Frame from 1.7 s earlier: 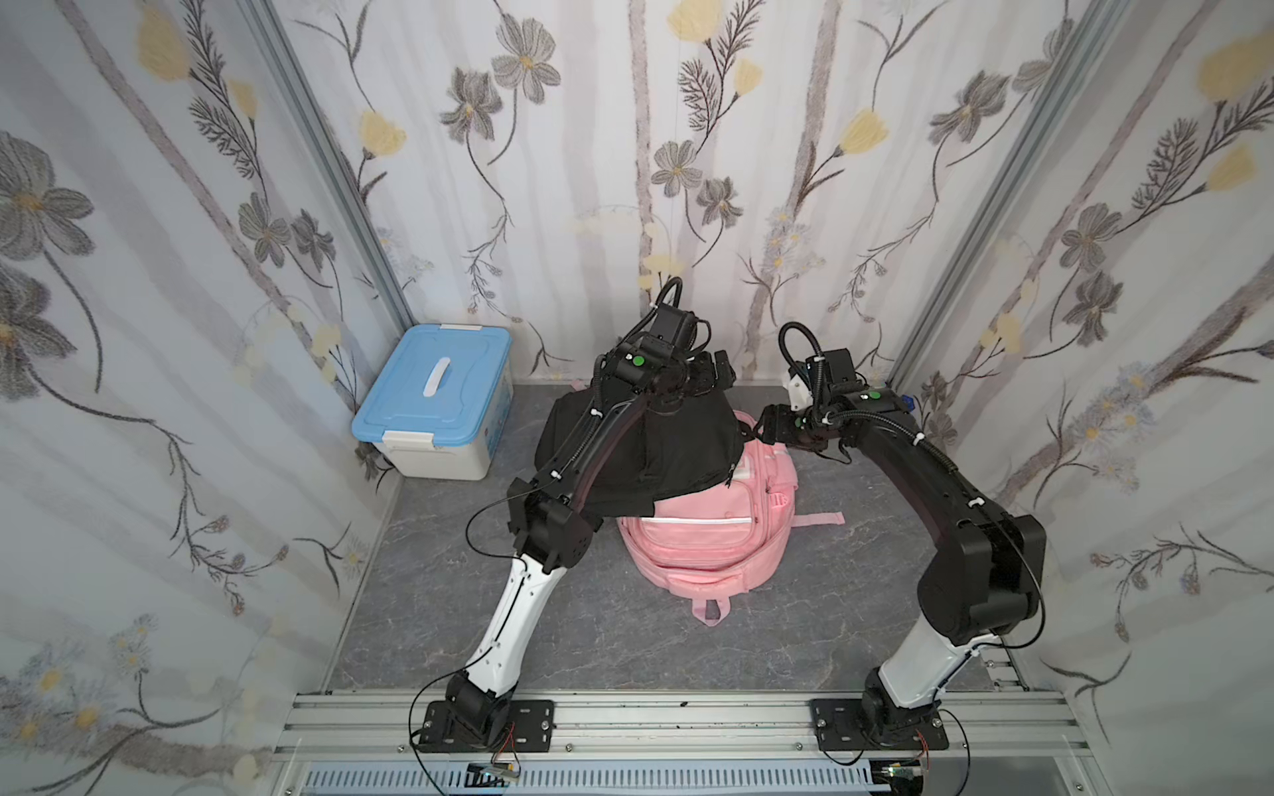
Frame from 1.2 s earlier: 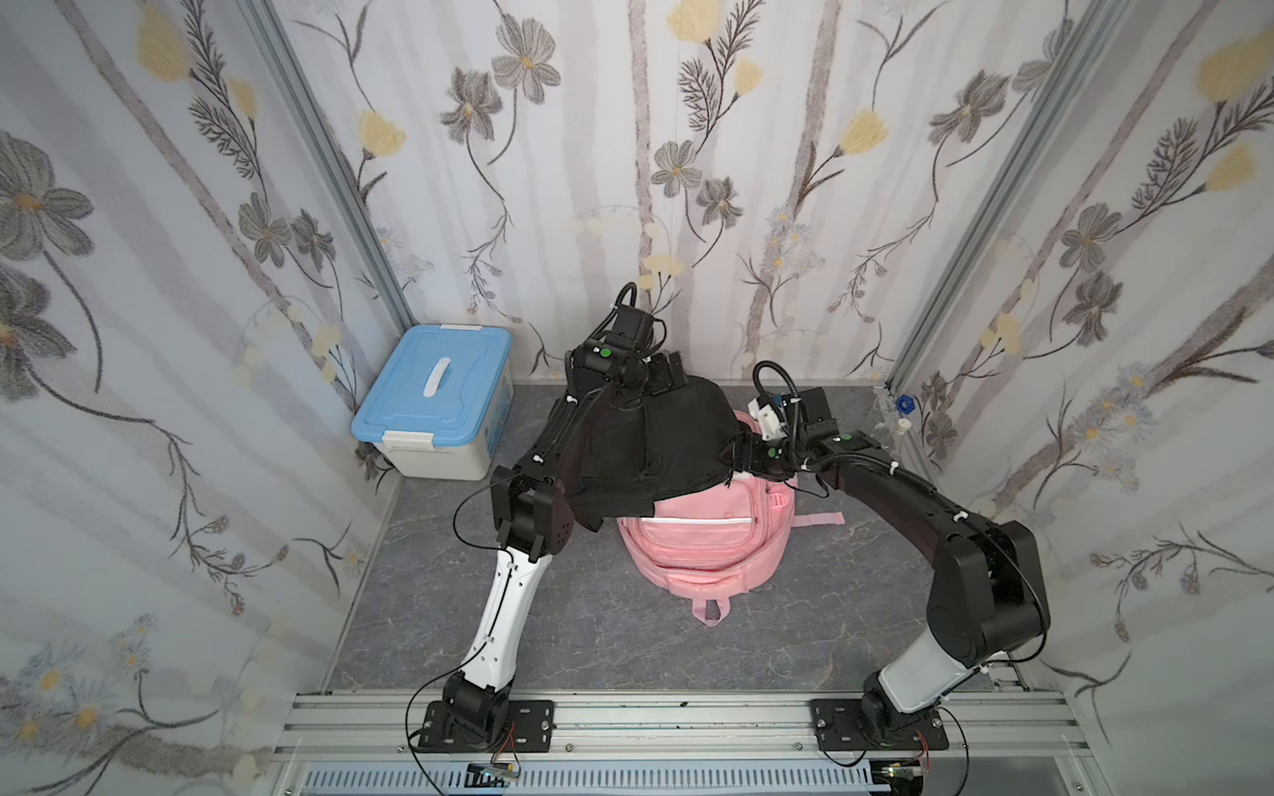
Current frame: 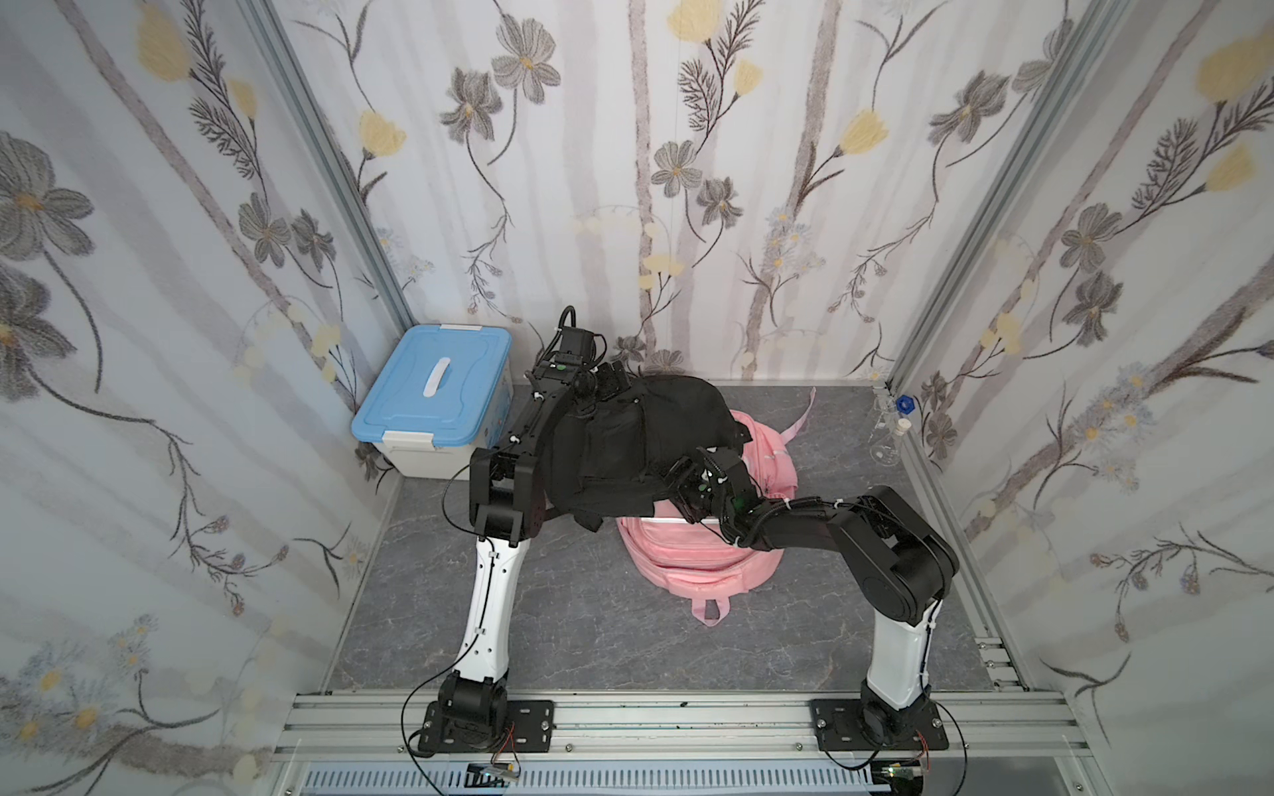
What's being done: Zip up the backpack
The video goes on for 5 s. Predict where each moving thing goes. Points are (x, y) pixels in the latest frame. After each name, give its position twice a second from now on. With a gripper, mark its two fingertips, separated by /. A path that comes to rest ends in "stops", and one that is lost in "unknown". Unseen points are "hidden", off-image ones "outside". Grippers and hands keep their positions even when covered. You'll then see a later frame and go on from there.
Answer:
black backpack: (637, 444) (635, 476) (633, 505) (643, 517) (642, 524) (634, 518) (630, 507) (634, 502) (635, 513) stops
robot's left gripper: (605, 399)/(635, 382) (606, 396)/(638, 375) (602, 359)/(640, 335) (629, 369)/(656, 352) (612, 386)/(630, 380) (632, 381)/(631, 371) (644, 397)/(644, 387) (644, 394)/(644, 393) (648, 401)/(648, 401) stops
robot's right gripper: (655, 469)/(670, 494) (670, 439)/(671, 441) (685, 477)/(687, 477) (698, 493)/(699, 493) (695, 486)/(696, 486) (678, 485)/(679, 485) (668, 459)/(669, 459) (676, 455)/(677, 455) (709, 418)/(740, 419) (715, 382)/(743, 404) (680, 375)/(700, 399)

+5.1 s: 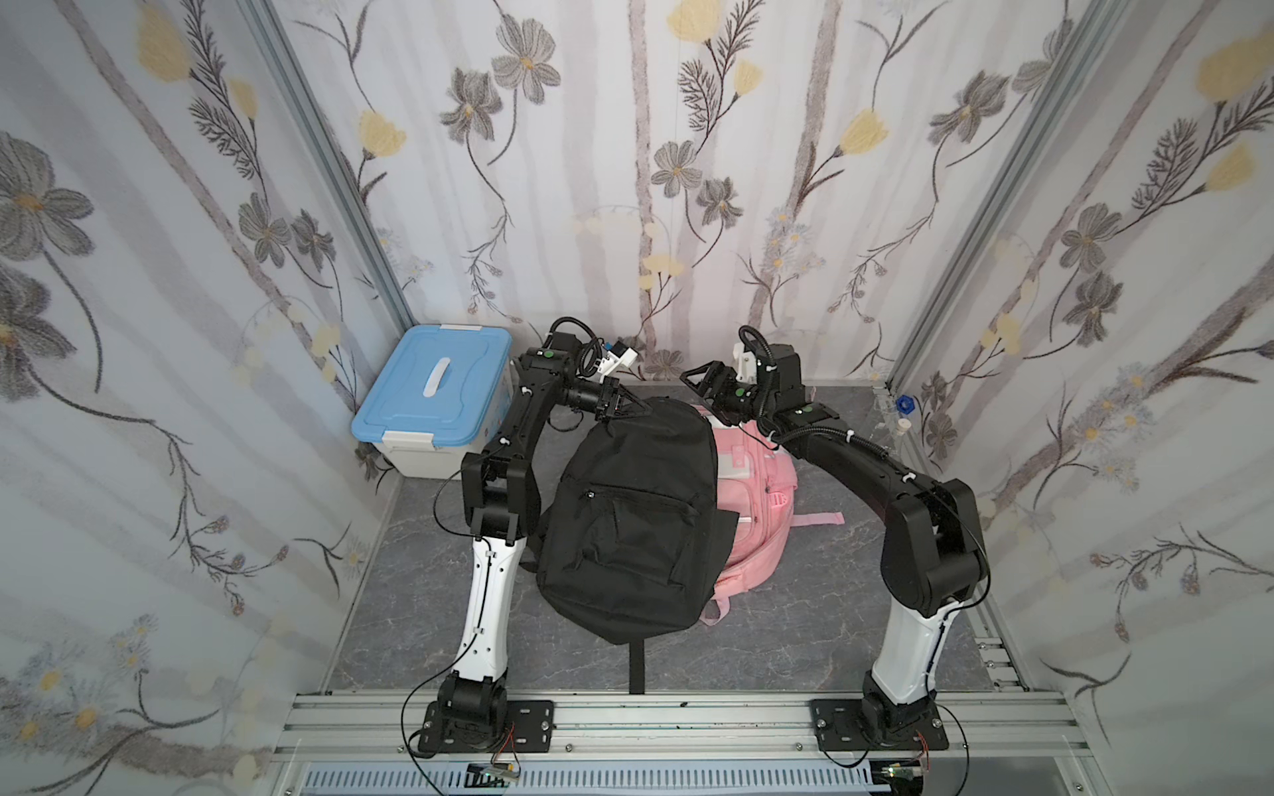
robot's right gripper: (682, 376)/(699, 397) (684, 390)/(701, 408) (688, 396)/(706, 414) (706, 400)/(723, 430) (688, 399)/(697, 428) (695, 392)/(700, 415) (701, 387)/(706, 402) (708, 402)/(708, 403) (717, 428)/(717, 429) (720, 451)/(720, 451) (720, 461)/(720, 461)

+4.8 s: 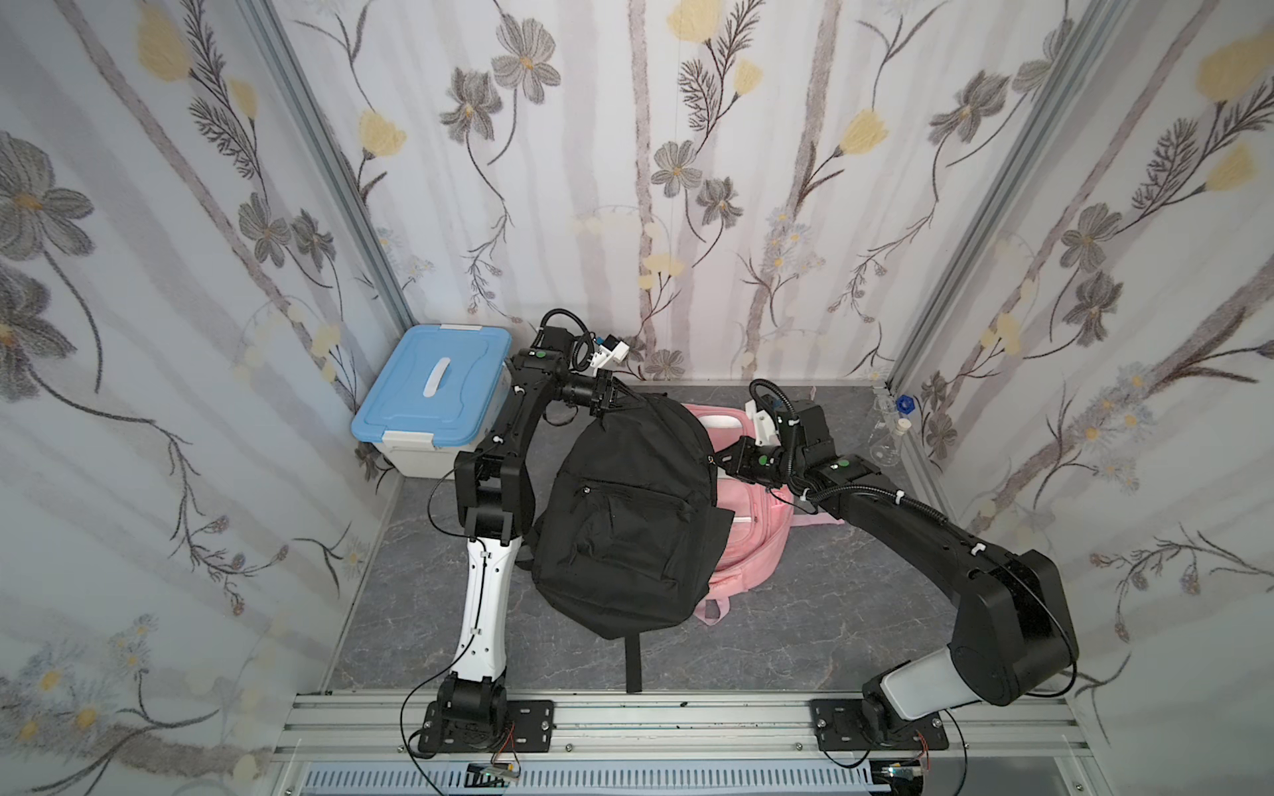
black backpack: (629, 517) (628, 519) (628, 520) (627, 521) (627, 528) (633, 537) (635, 535) (634, 542) (633, 547) (634, 538) (626, 538)
robot's left gripper: (646, 399)/(646, 399) (646, 400)/(646, 399) (642, 400)/(643, 400) (644, 402)/(644, 401) (646, 408)/(646, 408) (668, 437)/(683, 429) (664, 431)/(684, 427) (664, 444)/(679, 440) (665, 437)/(665, 437) (655, 421)/(655, 420) (650, 419)/(651, 418)
robot's right gripper: (715, 459)/(716, 459) (728, 467)/(729, 467) (719, 480)/(720, 481) (723, 471)/(724, 472) (720, 476)/(721, 476) (721, 471)/(722, 472) (706, 458)/(707, 458) (684, 426)/(684, 427) (699, 434)/(699, 434) (726, 472)/(727, 472) (713, 496)/(714, 496)

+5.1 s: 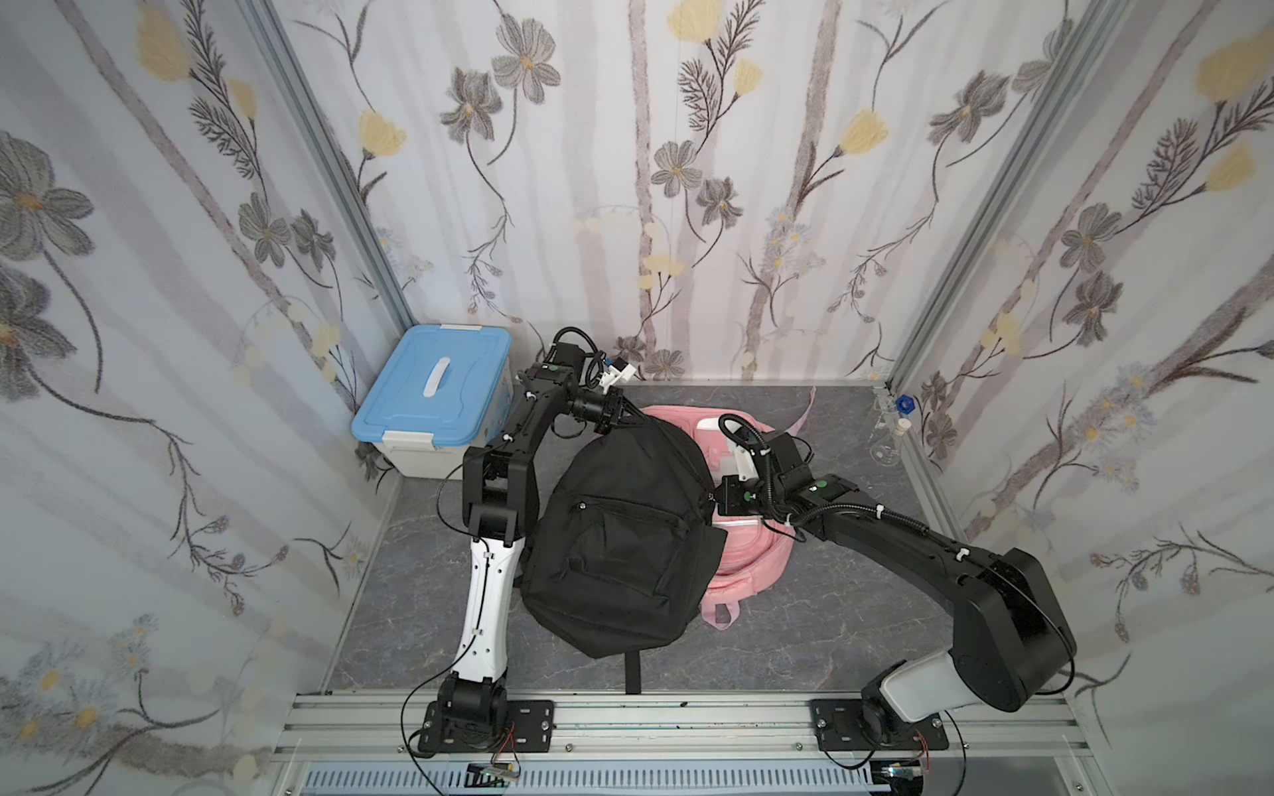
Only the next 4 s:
robot's left gripper: (650, 419)/(651, 418) (650, 416)/(651, 416) (649, 411)/(649, 410) (642, 413)/(642, 413) (626, 414)/(650, 402) (573, 377)/(614, 373) (479, 481)/(531, 474) (476, 508)/(523, 497) (490, 492)/(536, 487)
robot's right gripper: (716, 498)/(716, 498) (731, 484)/(731, 484) (725, 483)/(726, 483) (716, 492)/(751, 499) (717, 458)/(758, 463) (801, 418)/(859, 422) (824, 513)/(877, 517) (812, 504)/(862, 505) (804, 487)/(852, 485)

